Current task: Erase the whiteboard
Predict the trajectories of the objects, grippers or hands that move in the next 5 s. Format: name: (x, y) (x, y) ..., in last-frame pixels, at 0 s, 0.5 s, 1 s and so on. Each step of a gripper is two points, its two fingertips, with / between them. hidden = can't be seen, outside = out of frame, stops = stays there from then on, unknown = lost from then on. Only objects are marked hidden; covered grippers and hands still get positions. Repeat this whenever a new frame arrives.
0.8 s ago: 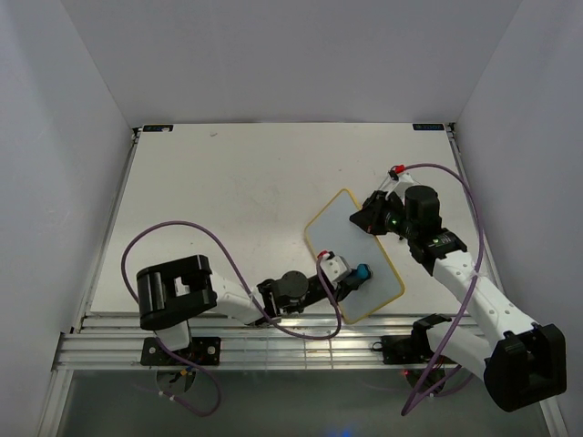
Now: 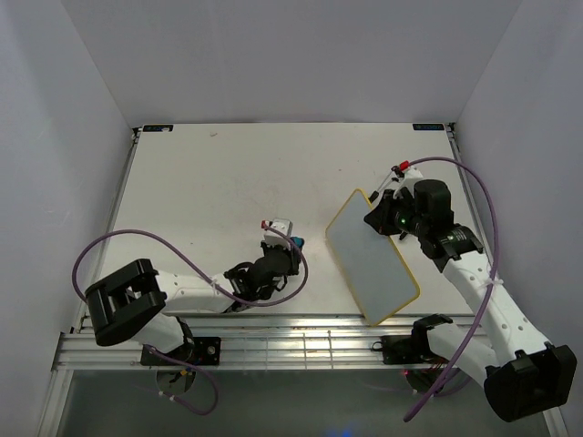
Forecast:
yellow-framed whiteboard: (373, 257) (388, 217) (396, 190) (407, 180) (412, 188) stops
blue bone-shaped eraser: (295, 247) hidden hidden (271, 266) stops
robot's left gripper: (292, 246)/(299, 248) (279, 259)/(286, 259) (269, 258)/(299, 261) (260, 252)/(291, 255) (251, 255)/(282, 260) (249, 255)/(280, 260) (244, 259)/(275, 264) (241, 261)/(272, 267) (241, 261)/(271, 267) (241, 262)/(271, 267) (238, 254)/(269, 256)
robot's right gripper: (366, 217)/(367, 217) (376, 180)/(377, 179) (389, 160)/(390, 160) (401, 152)/(402, 151) (402, 161)/(403, 160) (401, 170)/(401, 169) (394, 161)/(395, 160) (396, 161)/(403, 158) (400, 163)/(416, 157) (404, 165)/(429, 155) (424, 148)/(455, 142)

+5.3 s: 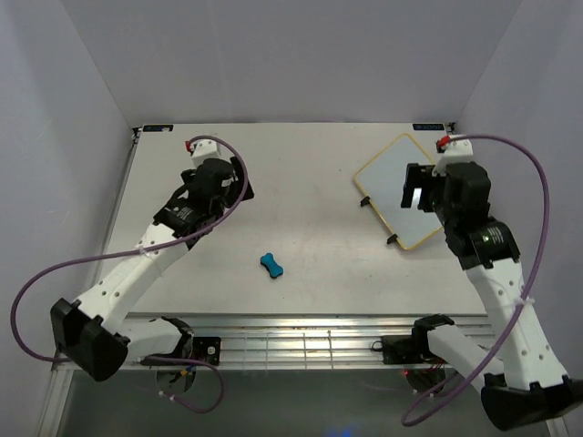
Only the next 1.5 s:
robot's left gripper: (214, 191)/(245, 183) (149, 200)/(185, 192) (157, 223)/(193, 216) (159, 221)/(195, 214)
robot's right gripper: (406, 186)/(441, 185) (419, 222)/(456, 220) (425, 231)/(462, 230) (424, 230)/(462, 230)

